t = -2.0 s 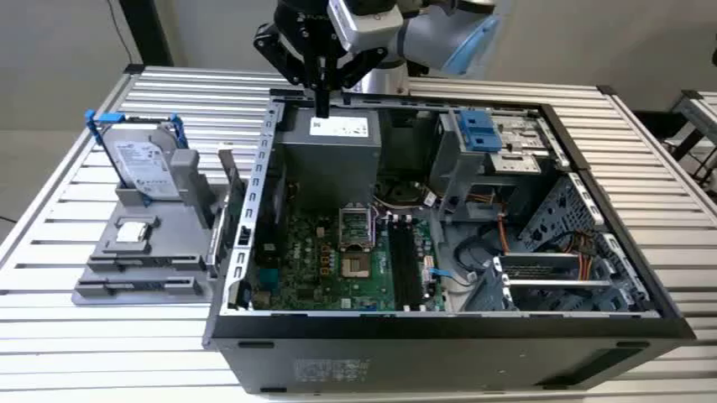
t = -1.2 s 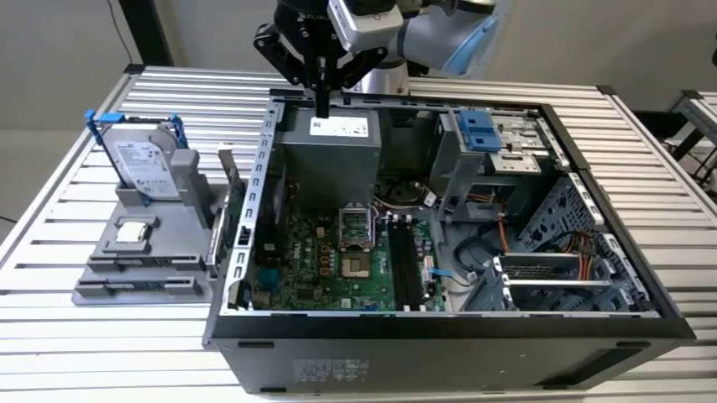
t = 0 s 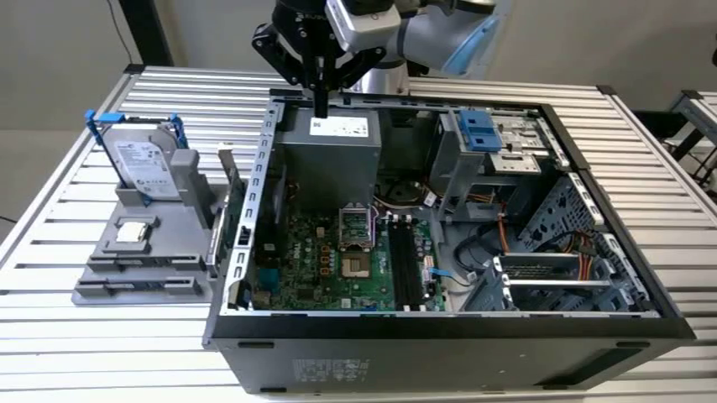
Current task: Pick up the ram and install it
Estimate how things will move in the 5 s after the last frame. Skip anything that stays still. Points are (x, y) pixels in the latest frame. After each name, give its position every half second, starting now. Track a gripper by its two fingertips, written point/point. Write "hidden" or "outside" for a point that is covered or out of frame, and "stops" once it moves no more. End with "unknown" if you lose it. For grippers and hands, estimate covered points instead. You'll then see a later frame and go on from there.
gripper: (322, 113)/(322, 113) (317, 113)/(317, 113) (311, 113)/(311, 113) (306, 113)/(306, 113) (301, 113)/(301, 113) (295, 112)/(295, 112) (290, 112)/(290, 112) (285, 112)/(285, 112) (280, 112)/(280, 112) stops

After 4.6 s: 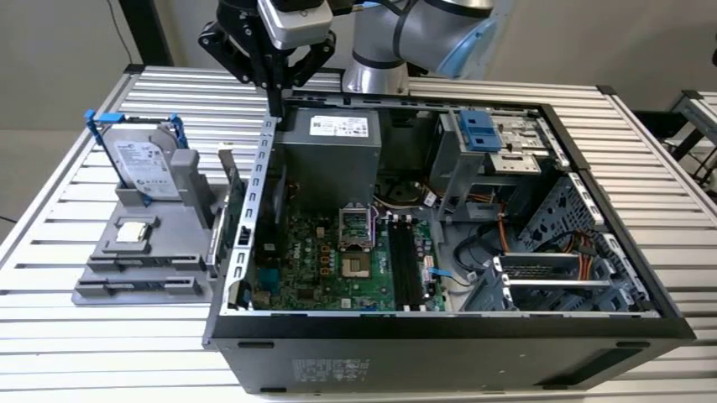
gripper: (279, 112)/(279, 112) (278, 112)/(278, 112) (275, 112)/(275, 112) (270, 112)/(270, 112) (266, 111)/(266, 111) (262, 111)/(262, 111) (258, 111)/(258, 111) (254, 111)/(254, 111) (250, 111)/(250, 111) (246, 111)/(246, 111) (242, 111)/(242, 111)

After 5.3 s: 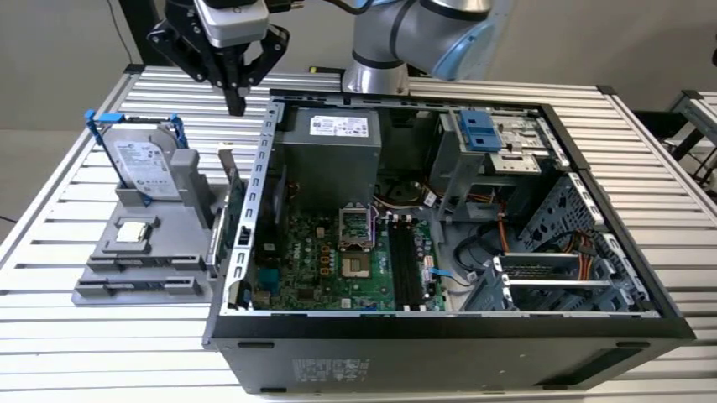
gripper: (239, 111)/(239, 111) (236, 110)/(236, 110) (232, 110)/(232, 110) (228, 110)/(228, 110) (224, 110)/(224, 110) (220, 110)/(220, 110) (216, 110)/(216, 110) (213, 110)/(213, 110) (209, 110)/(209, 110) (205, 109)/(205, 109) (202, 109)/(202, 109)

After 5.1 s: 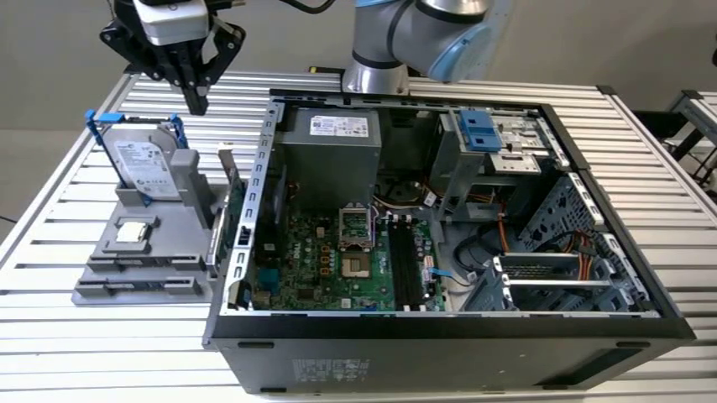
gripper: (201, 109)/(201, 109) (197, 109)/(197, 109) (193, 109)/(193, 109) (189, 109)/(189, 109) (185, 109)/(185, 109) (181, 109)/(181, 109) (177, 108)/(177, 108) (173, 108)/(173, 108) (169, 108)/(169, 108) (165, 108)/(165, 108) (161, 108)/(161, 108)

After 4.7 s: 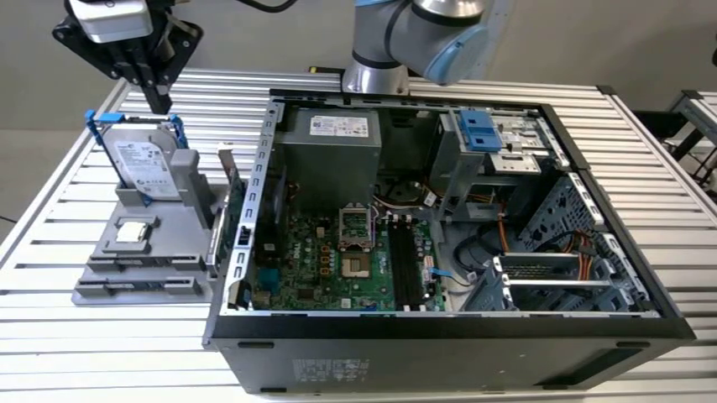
gripper: (164, 108)/(164, 108) (159, 108)/(159, 108) (152, 108)/(152, 108) (144, 107)/(144, 107) (130, 107)/(130, 107) (118, 106)/(118, 106) (102, 106)/(102, 106) (94, 106)/(94, 106) (91, 108)/(91, 108) (87, 114)/(87, 114) (84, 119)/(84, 119)

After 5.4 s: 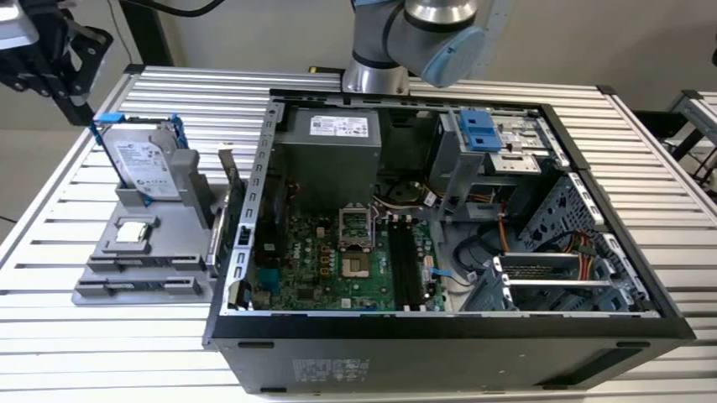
gripper: (83, 119)/(83, 119) (80, 124)/(80, 124) (77, 129)/(77, 129) (72, 136)/(72, 136) (66, 145)/(66, 145) (60, 154)/(60, 154) (57, 159)/(57, 159) stops

